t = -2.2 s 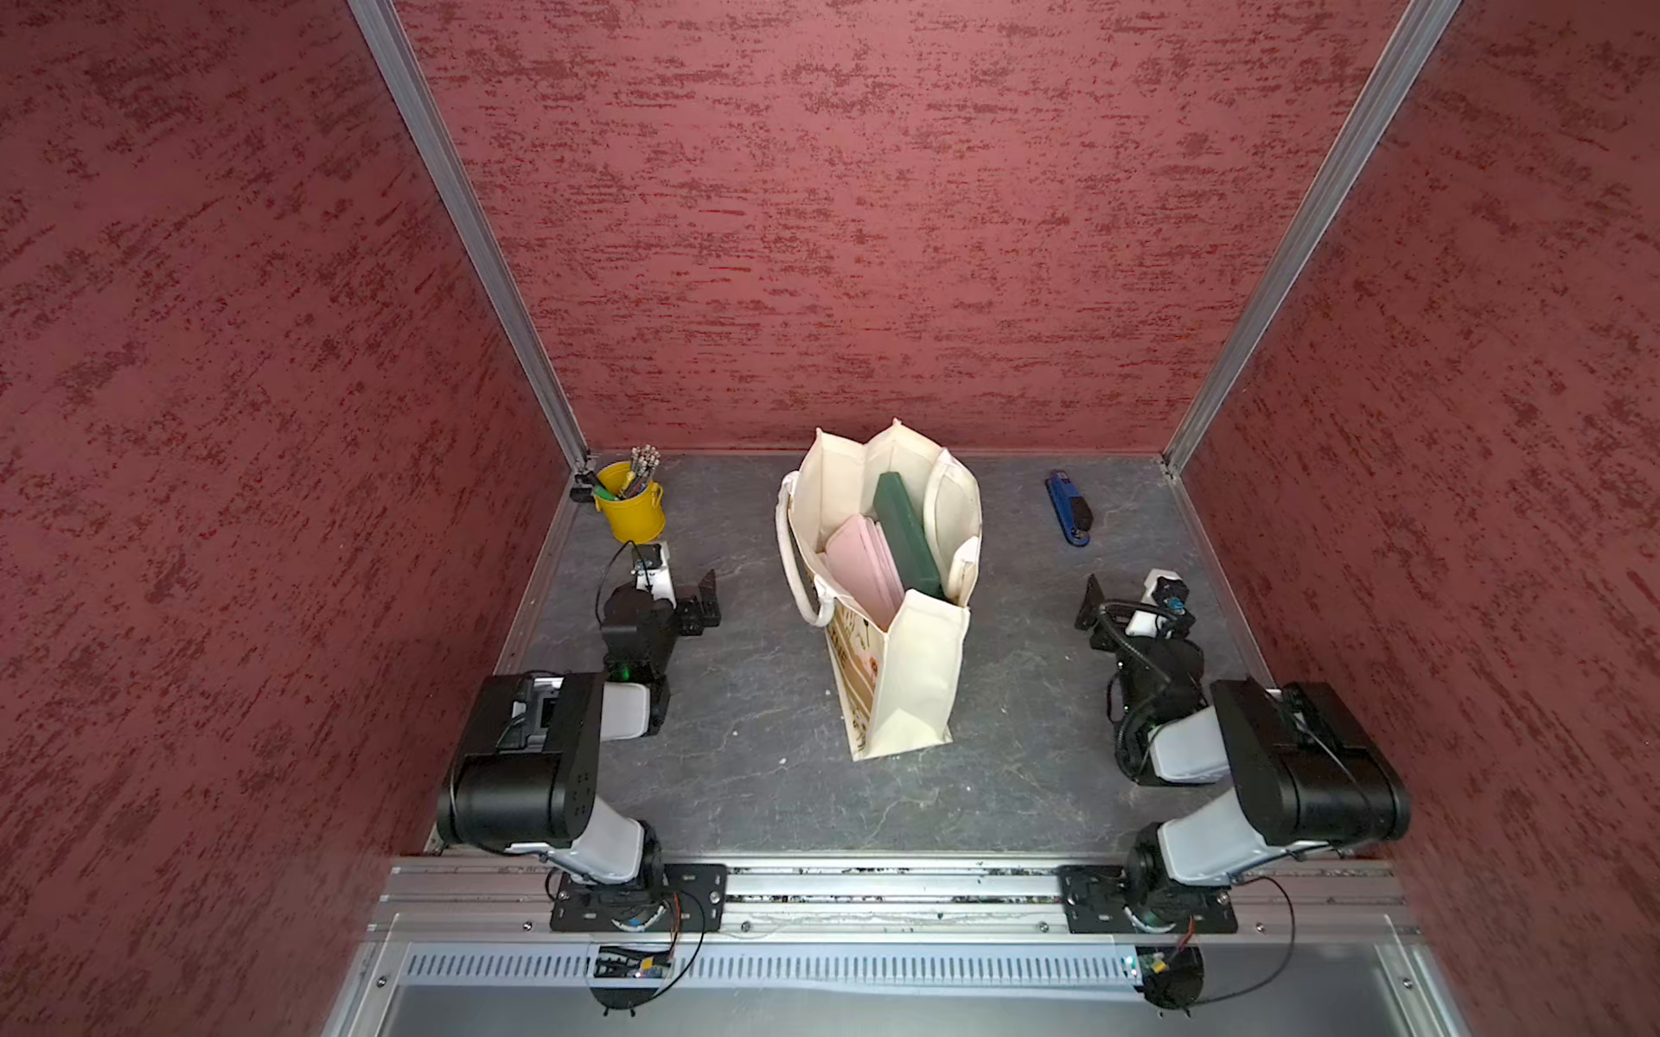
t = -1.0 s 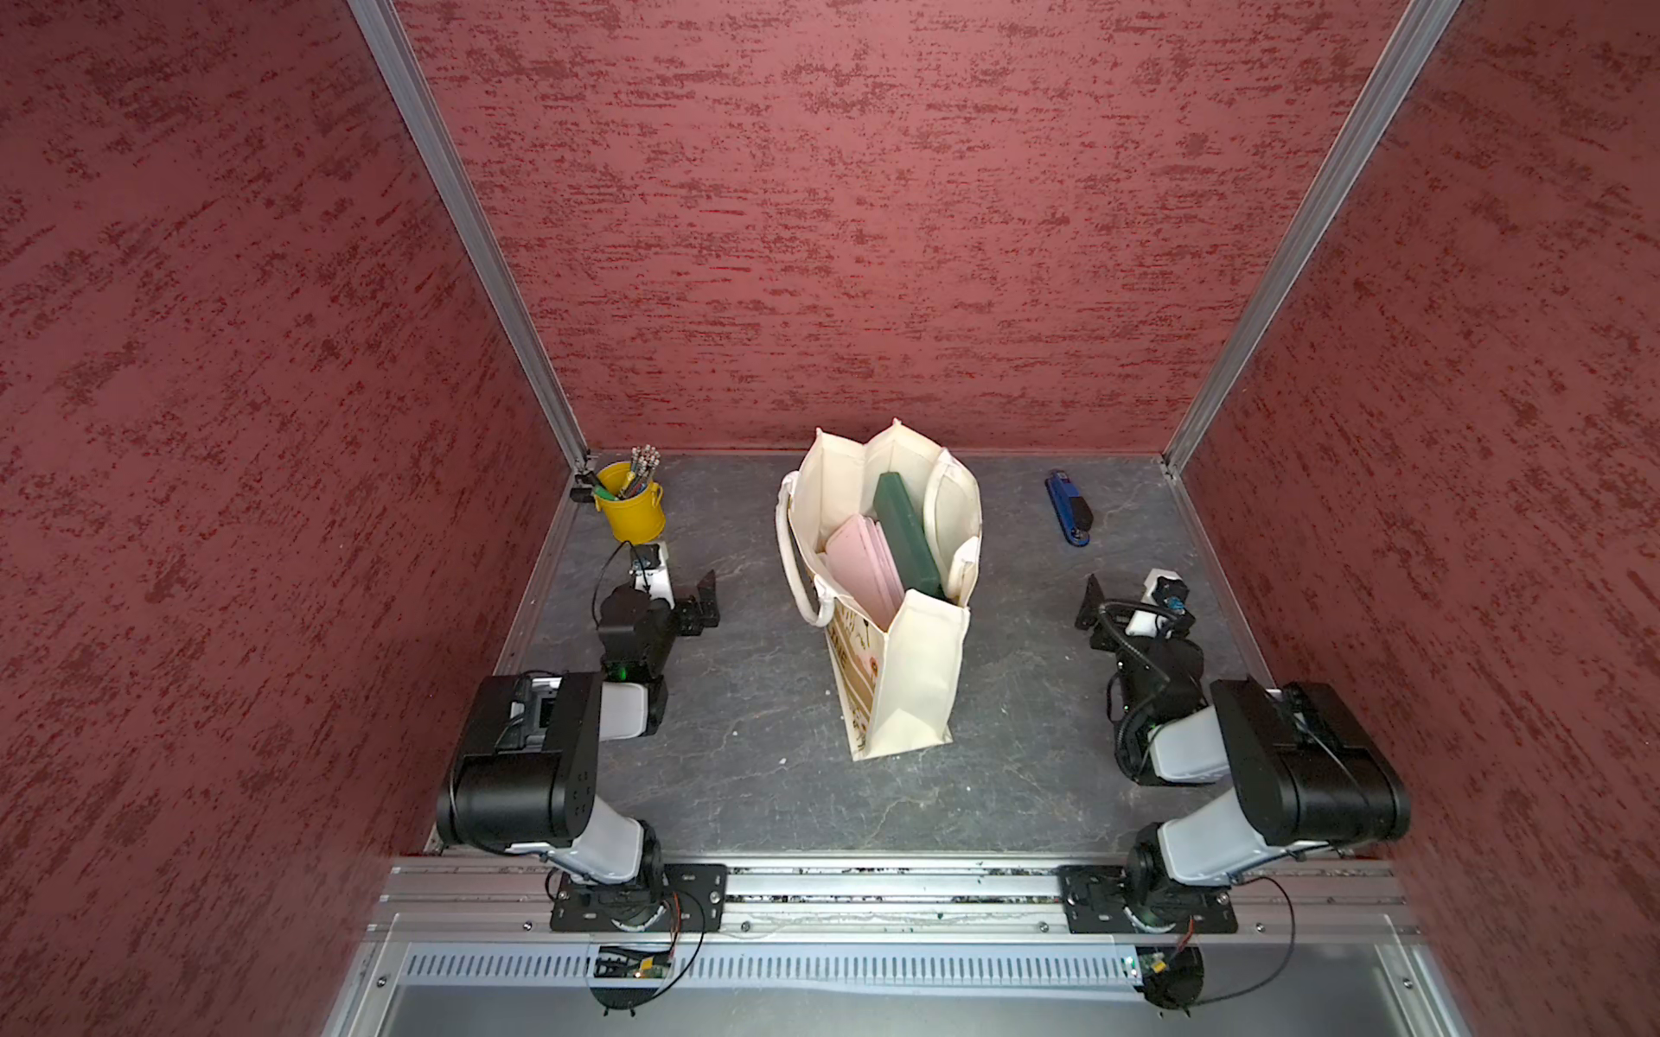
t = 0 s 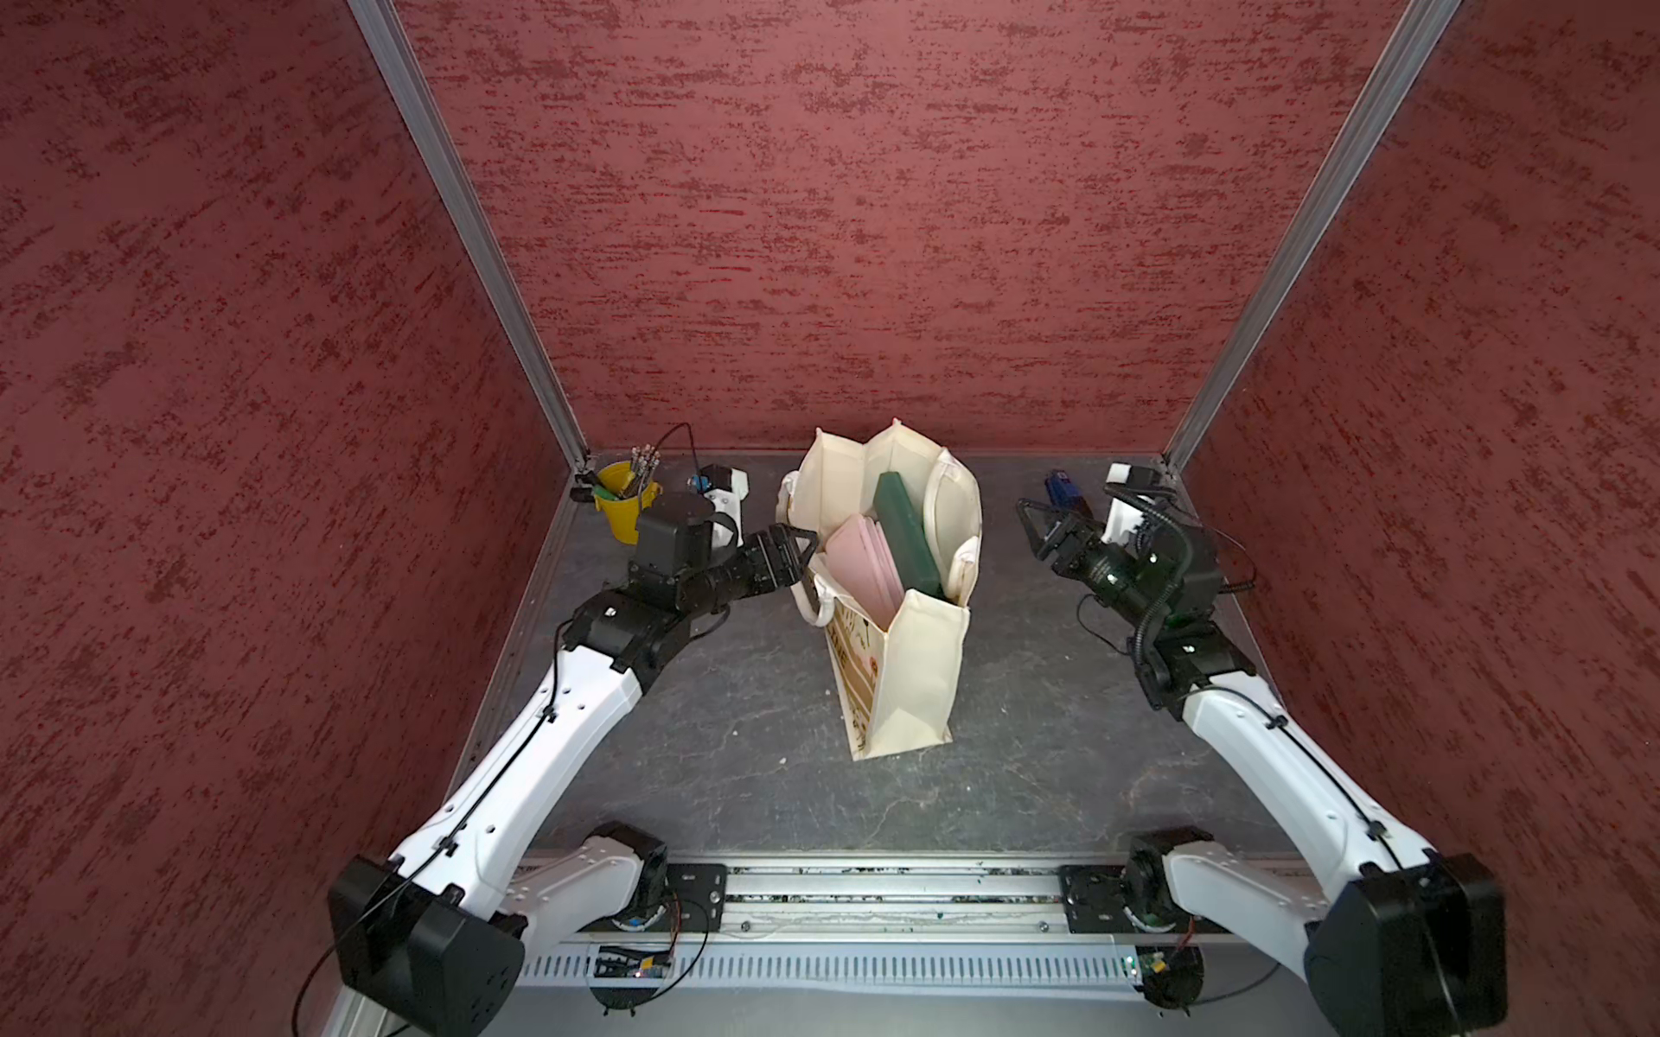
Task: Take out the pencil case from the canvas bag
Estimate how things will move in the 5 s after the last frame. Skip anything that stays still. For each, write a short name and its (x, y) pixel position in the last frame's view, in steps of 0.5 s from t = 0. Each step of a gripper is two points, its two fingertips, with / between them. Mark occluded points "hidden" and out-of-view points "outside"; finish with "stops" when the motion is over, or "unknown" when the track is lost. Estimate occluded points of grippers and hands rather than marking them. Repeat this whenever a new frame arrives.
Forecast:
cream canvas bag: (884, 586) (884, 586) (886, 585) (884, 581) (867, 573) (851, 574) (849, 578) (848, 583) (847, 584) (848, 590) (829, 610)
dark green pencil case: (905, 537) (905, 537) (905, 537) (898, 536) (864, 532) (833, 538) (837, 542) (840, 547) (837, 550) (840, 555) (817, 598)
pink pencil case: (864, 570) (864, 570) (864, 572) (861, 574) (846, 578) (827, 579) (825, 584) (822, 588) (819, 586) (815, 586) (809, 609)
robot's left gripper: (775, 548)/(815, 538) (802, 558)/(834, 545) (814, 564)/(822, 561) (820, 563)/(823, 562) (819, 582)/(820, 581) (790, 600)/(813, 583) (788, 602)/(796, 595) (780, 618)/(780, 617) (772, 632)/(773, 631) (681, 549)/(742, 552) (825, 489)/(853, 532)
robot's right gripper: (1019, 503)/(1044, 512) (961, 471)/(994, 482) (958, 483)/(979, 486) (940, 465)/(943, 465) (877, 435)/(878, 435) (840, 449)/(841, 448) (846, 462)/(846, 462) (848, 449)/(871, 439) (869, 482)/(884, 474) (872, 495)/(872, 494) (872, 507)/(872, 507)

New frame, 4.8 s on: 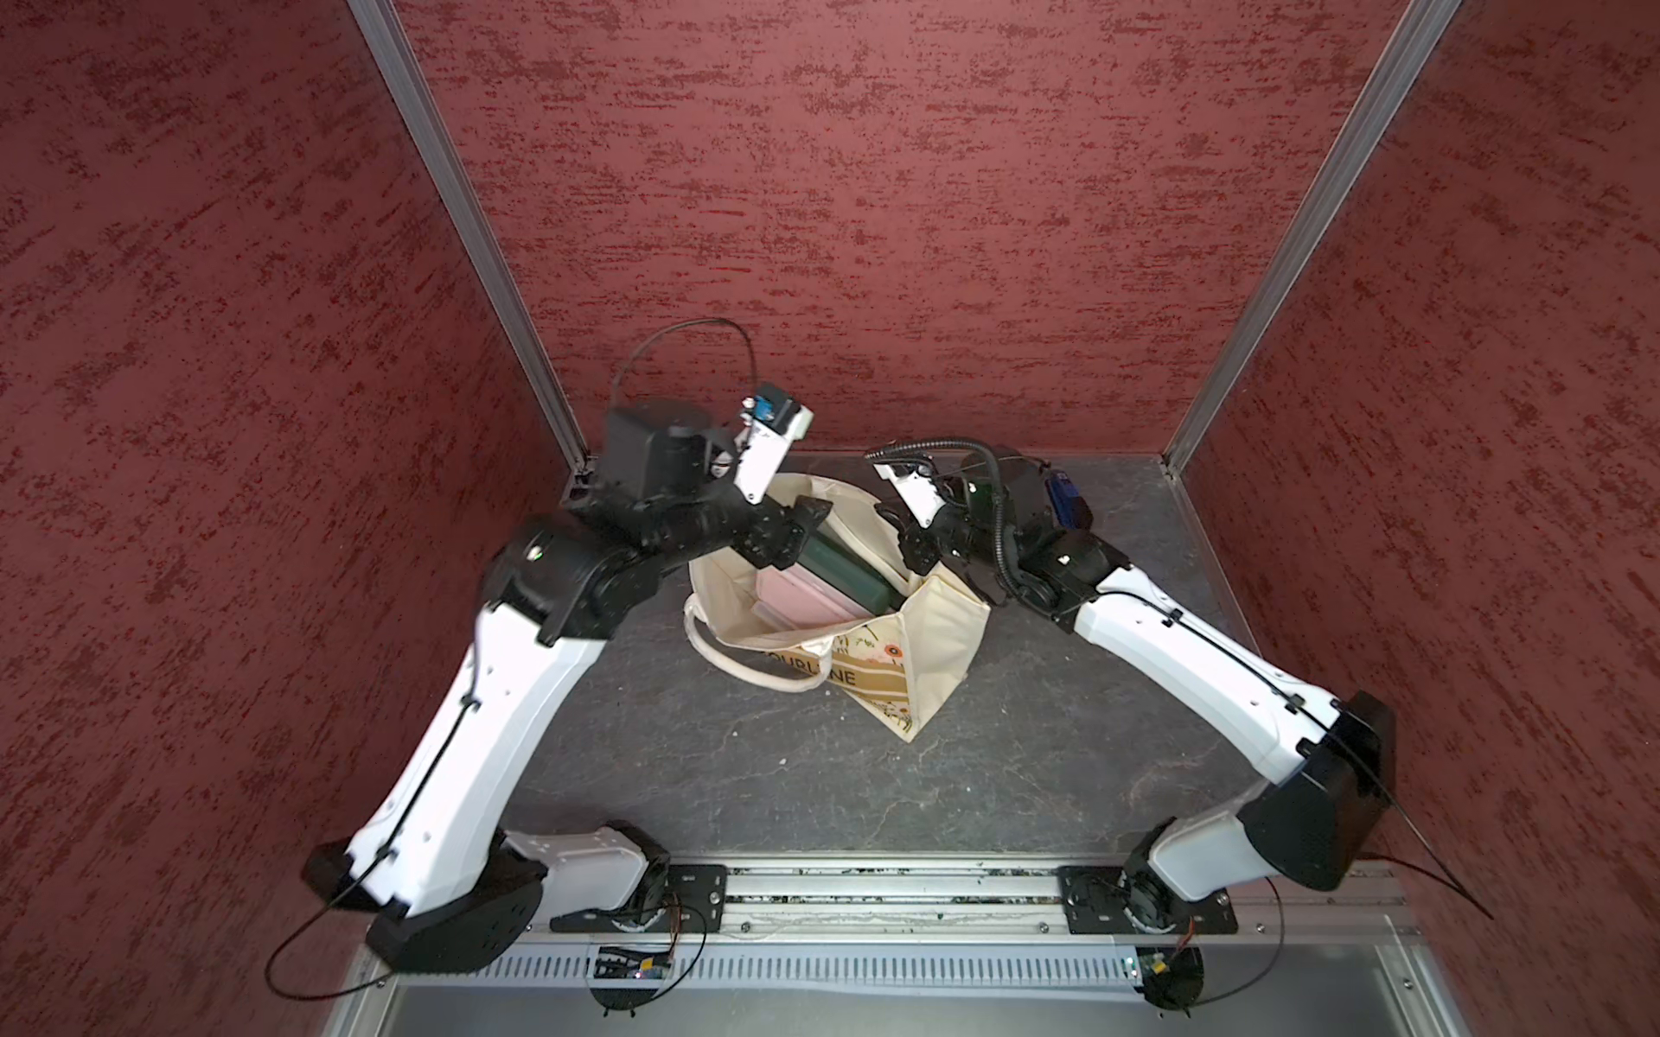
cream canvas bag: (840, 601) (817, 620) (817, 627) (820, 627) (811, 619) (822, 596) (840, 609) (851, 634) (833, 604) stops
dark green pencil case: (840, 568) (791, 633) (791, 635) (798, 638) (786, 644) (813, 634) (859, 646) (869, 661) (853, 638) stops
pink pencil case: (809, 599) (809, 620) (809, 620) (817, 620) (800, 615) (816, 608) (848, 620) (857, 637) (848, 612) stops
pale blue pencil case: hidden (853, 573) (853, 578) (861, 578) (833, 563) (816, 551) (827, 563) (841, 566) (830, 550) stops
robot's left gripper: (773, 469)/(827, 507) (799, 472)/(822, 511) (836, 509)/(843, 527) (849, 515)/(857, 536) (833, 478)/(835, 480) (784, 461)/(787, 462) (800, 493)/(803, 493) (813, 509)/(816, 510) (794, 470)/(797, 471) stops
robot's right gripper: (874, 508)/(875, 508) (869, 509)/(869, 509) (867, 519)/(867, 519) (870, 521)/(871, 521) (871, 481)/(899, 453) (892, 435)/(923, 411) (856, 565)/(871, 530) (865, 667)/(870, 631) (871, 675)/(877, 630) (856, 675)/(859, 629) (849, 674)/(849, 629)

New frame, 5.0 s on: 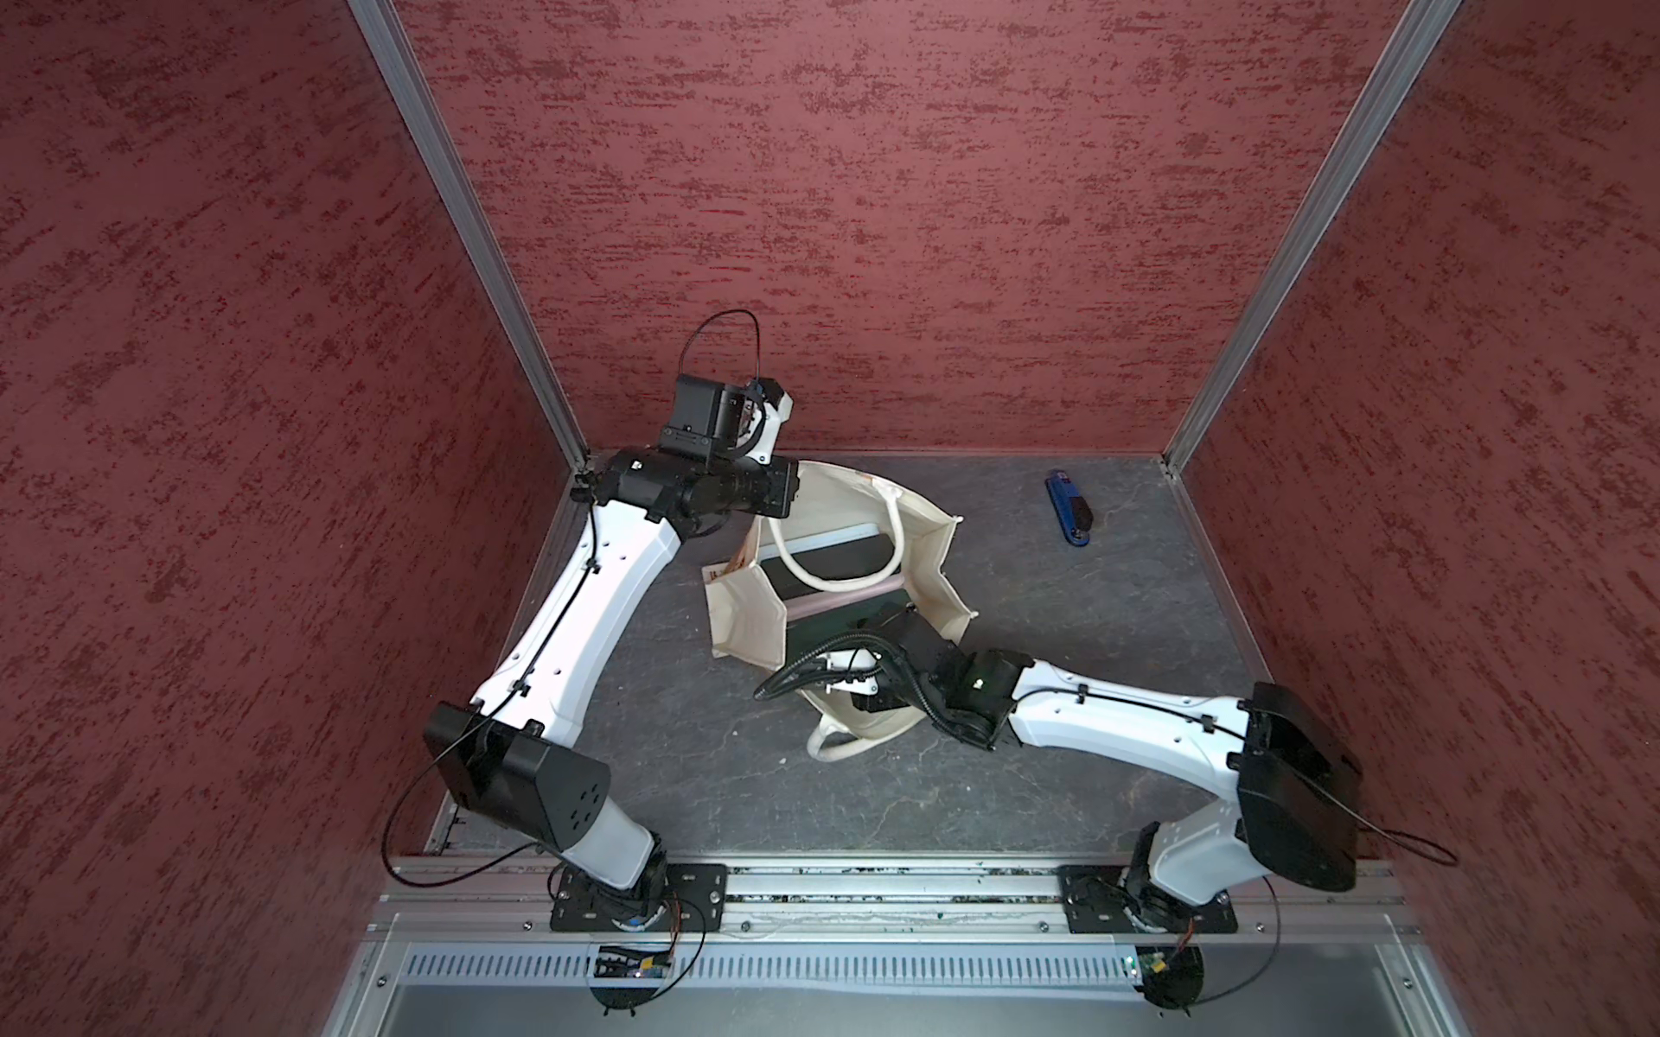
cream canvas bag: (838, 604) (839, 605) (840, 606) (840, 607) (840, 607) (837, 604) (834, 584) (830, 564) (833, 575) (838, 588) (838, 590)
robot's left gripper: (795, 483)/(798, 483) (800, 491)/(802, 492) (803, 491)/(806, 492) (800, 490)/(803, 490) (803, 491)/(805, 491) (804, 490)/(806, 490) (783, 468)/(819, 476) (763, 454)/(806, 481) (737, 461)/(789, 514) (761, 451)/(801, 490) (788, 494)/(798, 505)
robot's right gripper: (849, 674)/(849, 629) (847, 662)/(849, 619) (842, 635)/(848, 595) (847, 613)/(859, 569) (844, 629)/(858, 583) (831, 593)/(834, 581) (834, 570)/(835, 568) (843, 519)/(844, 516) (858, 498)/(860, 496) (863, 495)/(865, 493) (874, 482)/(876, 479)

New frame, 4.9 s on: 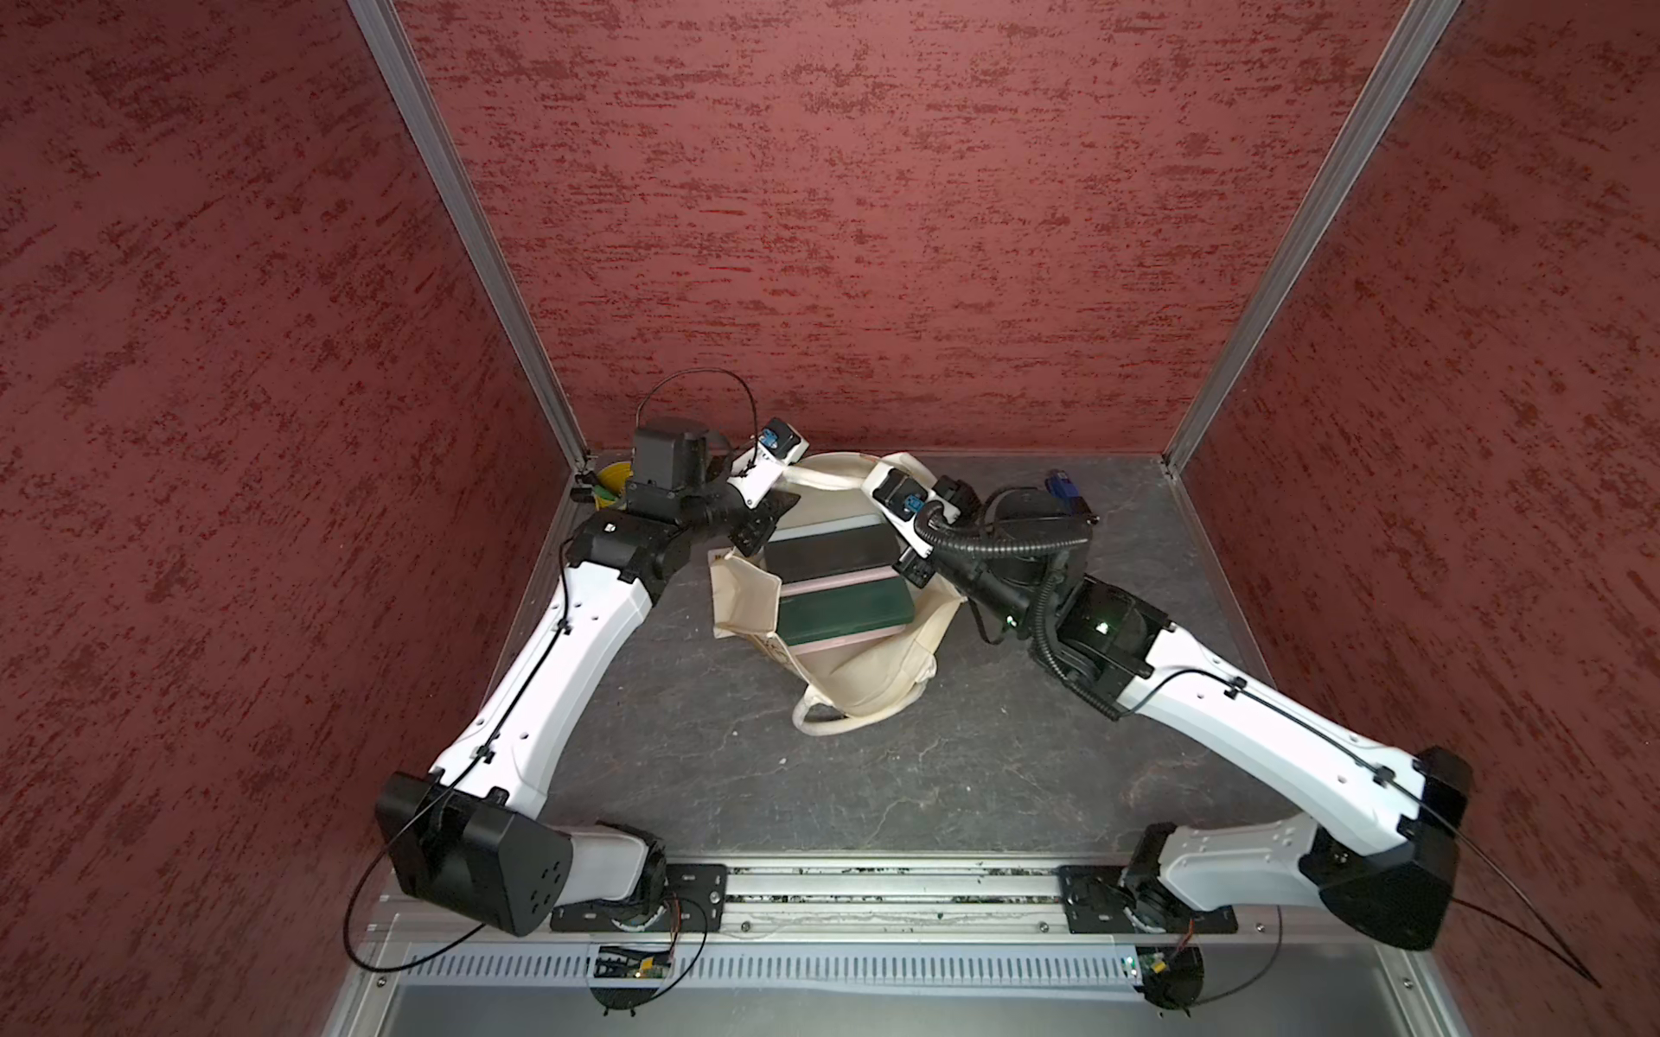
robot's left gripper: (786, 485)/(799, 499) (792, 516)/(794, 517) (795, 526)/(796, 527) (795, 521)/(796, 523) (795, 517)/(796, 519) (796, 516)/(797, 517) (796, 515)/(798, 516) (796, 514)/(797, 516) (750, 466)/(790, 514) (807, 488)/(833, 529) (798, 505)/(800, 508)
robot's right gripper: (869, 489)/(871, 486) (865, 441)/(892, 415) (837, 396)/(874, 365) (826, 424)/(862, 395) (853, 414)/(896, 382) (872, 497)/(900, 463) (873, 501)/(902, 460) (883, 515)/(896, 497) (886, 504)/(889, 500) (886, 504)/(889, 500) (880, 507)/(897, 484)

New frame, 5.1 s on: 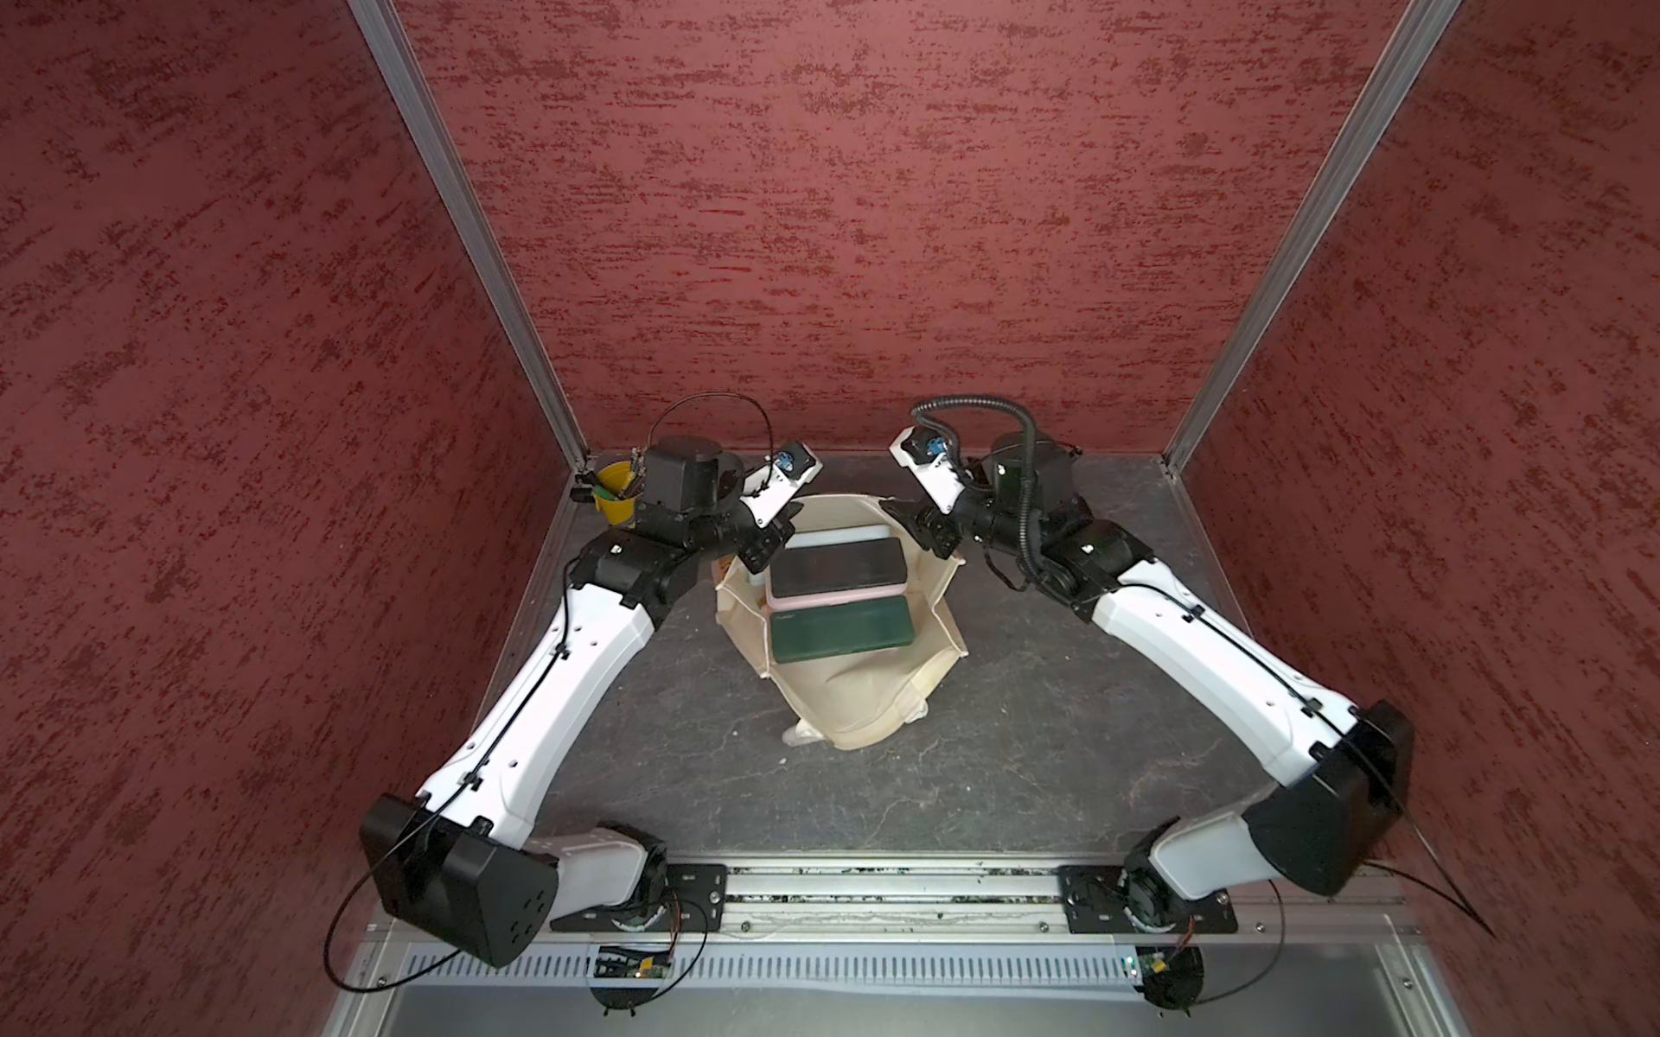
dark green pencil case: (840, 630) (840, 630) (843, 625) (843, 627) (843, 627) (843, 627) (843, 622) (848, 609) (846, 607) (840, 589) (840, 592)
robot's right gripper: (882, 503)/(905, 473) (856, 627)/(871, 580) (836, 670)/(840, 624) (841, 689)/(842, 644) (828, 655)/(832, 617) (830, 651)/(834, 614) (835, 645)/(839, 606) (838, 626)/(843, 590) (837, 615)/(842, 579) (836, 597)/(841, 564) (825, 606)/(829, 570)

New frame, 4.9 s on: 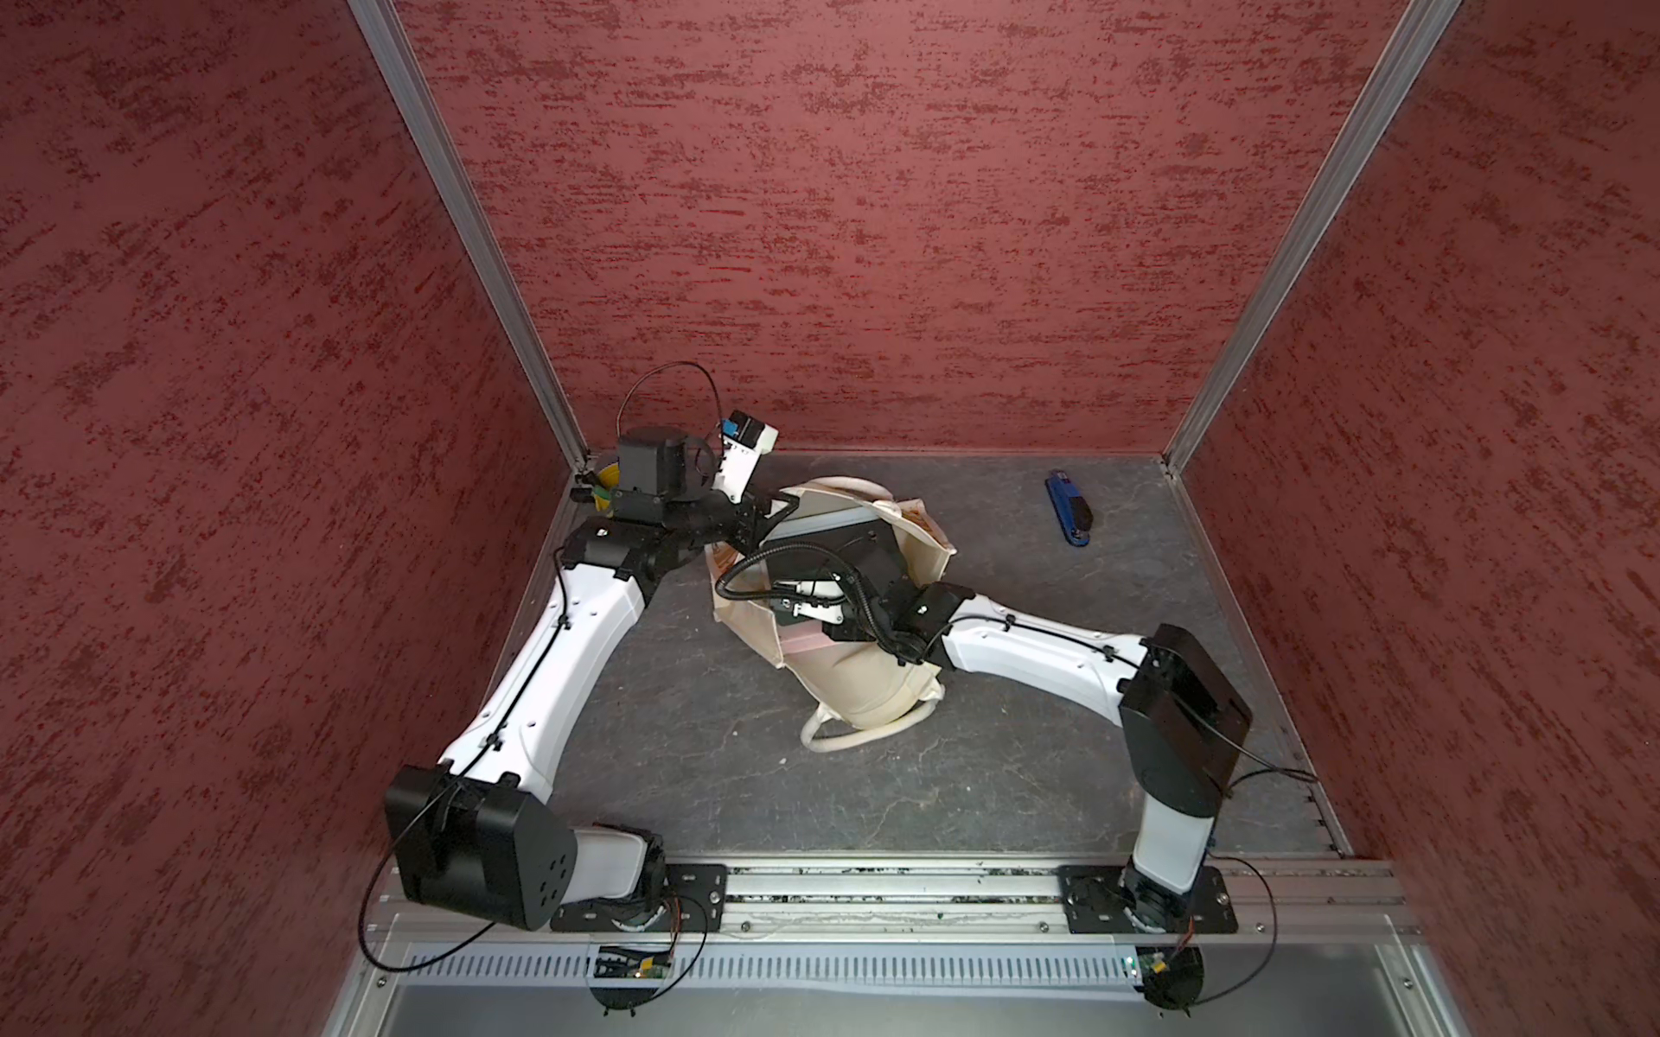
cream canvas bag: (838, 604) (840, 604) (839, 604) (839, 604) (838, 604) (836, 602) (835, 601) (828, 600) (815, 600) (800, 601) (796, 601)
dark green pencil case: (840, 591) (840, 594) (842, 601) (844, 608) (846, 614) (841, 599) (835, 570) (848, 546) (917, 476) (987, 484) (965, 548)
pink pencil case: (843, 622) (838, 625) (840, 623) (841, 621) (843, 620) (839, 622) (830, 622) (826, 618) (817, 617) (802, 617) (799, 617)
black pencil case: (833, 552) (833, 555) (833, 559) (833, 563) (833, 568) (830, 563) (825, 565) (817, 567) (810, 568) (797, 566) (794, 565)
pale blue pencil case: (825, 526) (822, 529) (821, 533) (821, 538) (820, 542) (815, 540) (807, 542) (797, 546) (789, 545) (776, 546) (773, 547)
robot's left gripper: (794, 500)/(797, 501) (794, 500)/(796, 501) (794, 501)/(797, 503) (794, 501)/(797, 503) (794, 501)/(796, 502) (787, 497)/(789, 498) (779, 498)/(782, 499) (765, 493)/(768, 494) (750, 488)/(753, 489) (727, 482)/(730, 483) (727, 482)/(730, 483)
robot's right gripper: (827, 606)/(830, 571) (816, 596)/(823, 551) (821, 615)/(829, 575) (832, 628)/(837, 599) (835, 645)/(838, 617) (826, 632)/(828, 615) (834, 600)/(838, 582) (847, 577)/(855, 558) (905, 480)/(921, 465) (977, 467)/(993, 465) (951, 542)/(963, 544)

